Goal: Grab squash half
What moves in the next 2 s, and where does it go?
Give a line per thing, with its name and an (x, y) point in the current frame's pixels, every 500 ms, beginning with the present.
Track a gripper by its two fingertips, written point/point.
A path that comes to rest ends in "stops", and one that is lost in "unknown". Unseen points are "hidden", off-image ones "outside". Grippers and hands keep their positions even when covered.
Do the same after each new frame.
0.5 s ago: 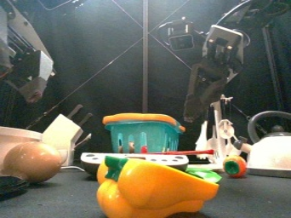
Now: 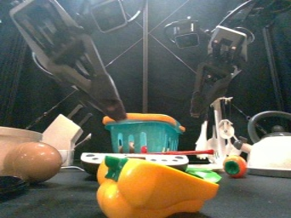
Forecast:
left gripper: (122, 119)/(117, 119) (148, 148)/(153, 146) (146, 176)/(158, 172) (142, 172)/(154, 169) (139, 169)/(151, 166)
right gripper: (192, 116)/(196, 117) (210, 127)/(214, 128) (214, 129)/(217, 130) stops

